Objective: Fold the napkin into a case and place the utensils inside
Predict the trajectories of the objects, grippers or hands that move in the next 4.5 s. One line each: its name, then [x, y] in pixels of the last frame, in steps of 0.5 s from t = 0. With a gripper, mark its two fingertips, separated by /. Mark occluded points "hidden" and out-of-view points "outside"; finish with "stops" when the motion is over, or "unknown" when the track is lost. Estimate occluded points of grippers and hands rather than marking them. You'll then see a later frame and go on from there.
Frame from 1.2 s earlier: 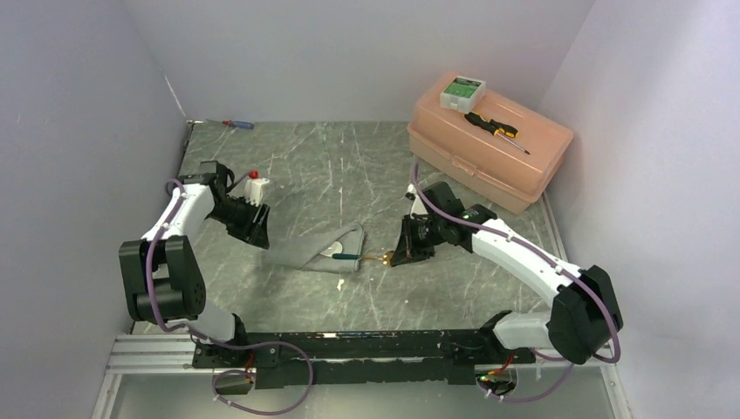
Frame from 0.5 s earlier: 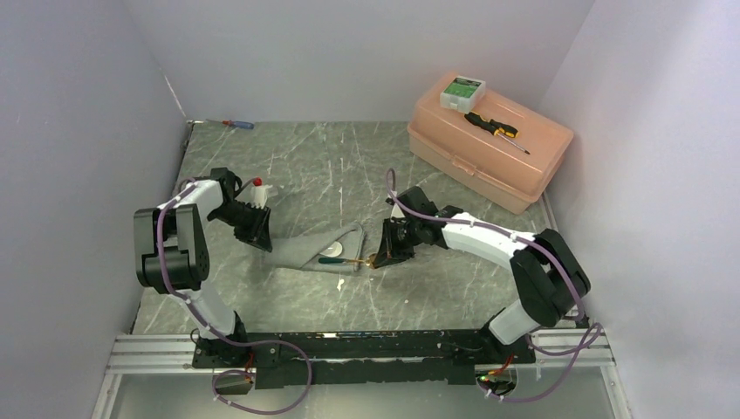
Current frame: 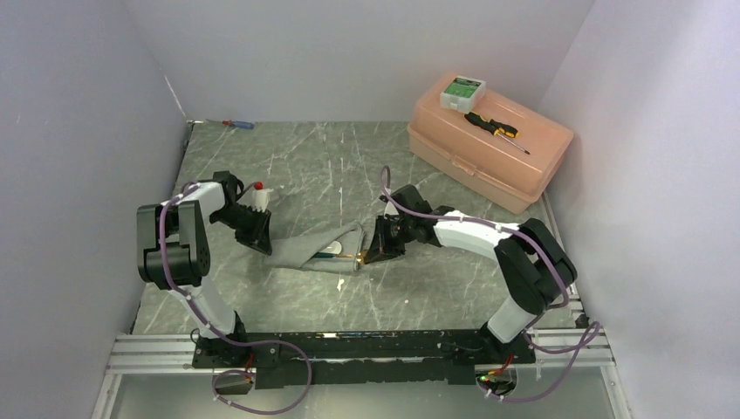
gold spoon with dark green handle: [340, 256] [329, 252] [322, 250] [319, 252] [321, 258] stops
robot's left gripper: [269, 252]/[271, 252] [269, 253]/[271, 253] [269, 253]/[271, 253] [269, 253]/[271, 253] [263, 251]/[271, 252] [234, 213]/[256, 216] [242, 219]/[263, 218] [243, 211]/[265, 212] [248, 206]/[274, 211] [244, 205]/[270, 209]
robot's right gripper: [366, 259]/[367, 259] [352, 255]/[353, 255] [344, 252]/[345, 252] [335, 244]/[345, 246] [344, 234]/[364, 234] [398, 199]/[428, 200] [496, 210]/[526, 227] [485, 209]/[515, 221] [473, 205]/[505, 211] [473, 204]/[505, 211]

